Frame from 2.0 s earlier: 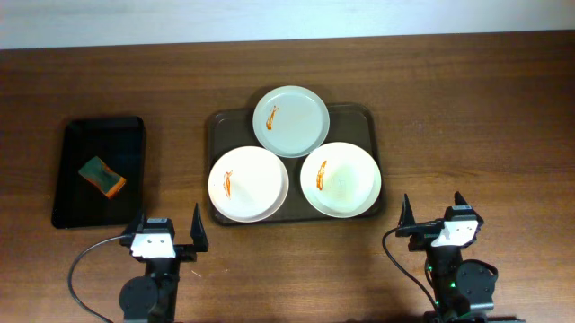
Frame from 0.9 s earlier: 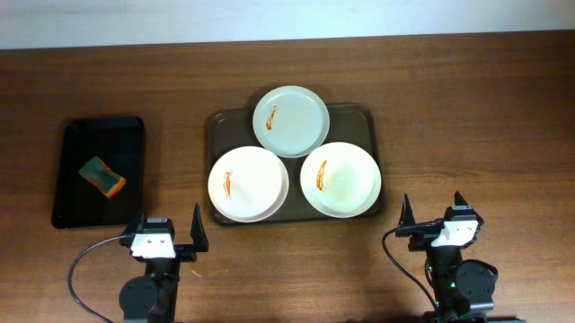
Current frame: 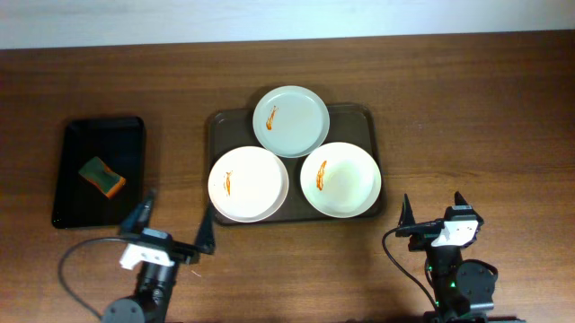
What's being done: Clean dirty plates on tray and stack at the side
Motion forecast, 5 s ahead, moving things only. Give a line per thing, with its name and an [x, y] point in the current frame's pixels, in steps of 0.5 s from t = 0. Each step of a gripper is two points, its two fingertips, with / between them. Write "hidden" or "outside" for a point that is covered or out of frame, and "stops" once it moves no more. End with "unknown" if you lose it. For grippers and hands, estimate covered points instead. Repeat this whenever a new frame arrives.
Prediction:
green and orange sponge: [102, 178] [102, 178] [102, 178] [101, 178] [97, 181] [95, 183] [68, 131] [61, 88] [157, 135] [254, 182] [252, 181]
robot's left gripper: [151, 190]/[205, 201] [74, 141]/[120, 119] [107, 196]/[128, 176] [86, 181]/[111, 162] [93, 191]/[112, 177] [94, 181]/[98, 178] [73, 132]/[73, 132] [91, 144]/[91, 144] [208, 150]/[208, 150] [256, 183]/[256, 183] [251, 182]/[251, 182]
robot's right gripper: [409, 199]/[457, 198] [409, 199]/[457, 198] [409, 199]/[457, 198] [409, 199]/[457, 198] [409, 199]/[457, 198] [409, 199]/[457, 198] [409, 199]/[457, 198] [409, 199]/[457, 198] [409, 199]/[457, 198] [395, 200]/[439, 192] [359, 156]/[384, 152]

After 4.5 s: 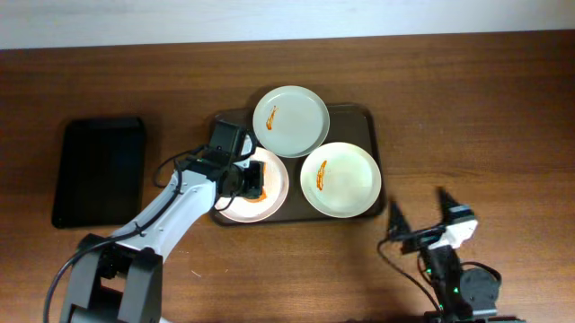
green and orange sponge: [254, 182] [252, 181] [249, 180] [247, 179] [232, 181] [229, 184] [208, 183] [181, 175] [185, 175] [195, 174] [205, 171]
pale pink plate: [248, 184] [249, 184] [250, 184] [251, 184] [251, 185] [251, 186] [255, 174] [280, 146] [339, 133] [424, 158] [424, 158]
robot's left gripper: [256, 183]/[256, 183] [251, 182]/[251, 182] [247, 182]/[247, 182] [248, 178]/[248, 178] [240, 187]/[240, 187] [241, 176]/[241, 176] [187, 165]/[187, 165] [178, 171]/[178, 171] [182, 167]/[182, 167] [198, 171]/[198, 171] [201, 170]/[201, 170]
robot's right gripper: [395, 200]/[439, 192] [359, 156]/[384, 152] [278, 172]/[293, 169] [285, 178]/[288, 177] [287, 180]/[287, 180] [286, 181]/[287, 181] [294, 174]/[294, 174] [291, 119]/[291, 118] [411, 129]/[411, 129] [416, 146]/[437, 154] [322, 131]/[335, 131]

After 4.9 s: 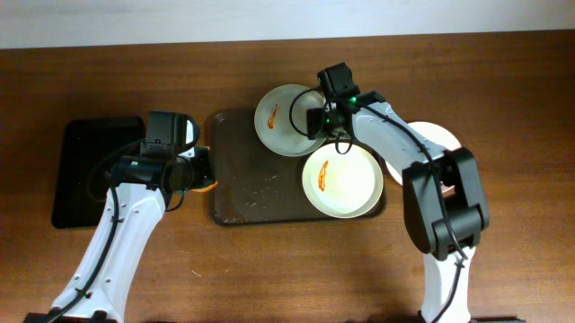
green and orange sponge: [202, 170] [218, 173] [234, 176] [216, 151] [198, 156] [189, 155] [188, 153] [192, 155] [193, 155] [193, 155] [211, 160]
pale blue plate: [293, 120] [275, 143] [258, 167] [249, 177] [253, 177] [287, 127] [352, 125] [420, 153] stops
cream plate: [342, 180] [342, 180] [342, 180] [342, 180] [341, 181] [341, 181] [341, 181] [341, 181] [341, 181] [341, 181] [315, 183]
robot's left gripper: [201, 171]/[201, 171] [203, 169]/[203, 169] [245, 171]/[245, 171] [214, 149]/[214, 149] [215, 182]/[215, 182] [179, 149]/[179, 149] [183, 152]/[183, 152] [187, 152]/[187, 152] stops
robot's right gripper: [316, 129]/[338, 129] [291, 159]/[291, 159] [287, 173]/[287, 173] [287, 175]/[287, 175] [286, 175]/[286, 175] [322, 97]/[323, 97] [447, 123]/[447, 123] [377, 160]/[418, 166] [362, 184]/[379, 185] [364, 179]/[385, 179] [357, 184]/[375, 185]

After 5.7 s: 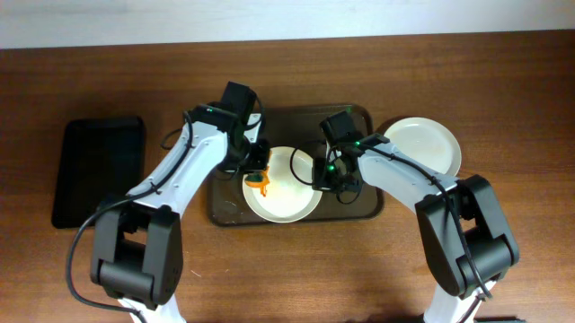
green and orange sponge: [258, 171] [259, 176] [265, 176] [196, 163] [162, 153] [154, 160] [130, 172] [107, 183] [101, 187] stops
cream plate: [283, 184] [282, 181] [278, 183] [294, 146] [384, 120] [443, 132] [432, 140] [422, 149] stops
robot's left gripper: [261, 169]/[261, 169] [268, 178]/[268, 178] [268, 174]/[268, 174] [169, 145]/[169, 145] [157, 147]/[157, 147] [164, 148]/[164, 148] [92, 185]/[92, 185] [81, 181]/[107, 143] stops
robot's right gripper: [320, 187]/[321, 187] [320, 187]/[320, 187] [317, 189]/[317, 189] [345, 148]/[345, 148] [357, 100]/[358, 100] [432, 152]/[449, 164] [276, 194]/[315, 187] [296, 219]/[343, 207] [323, 244]/[372, 228] [383, 212]/[423, 208] [389, 203]/[431, 195]

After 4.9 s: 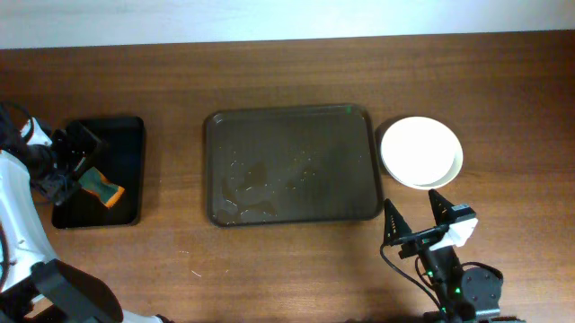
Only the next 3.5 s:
robot's left gripper: [82, 183]/[108, 145] [82, 183]/[108, 145] [83, 201]/[116, 165] [158, 208]/[201, 206] [142, 207]/[192, 206] [138, 208]/[188, 205] stops
robot's right gripper: [390, 204]/[431, 195] [400, 202]/[448, 196] stops

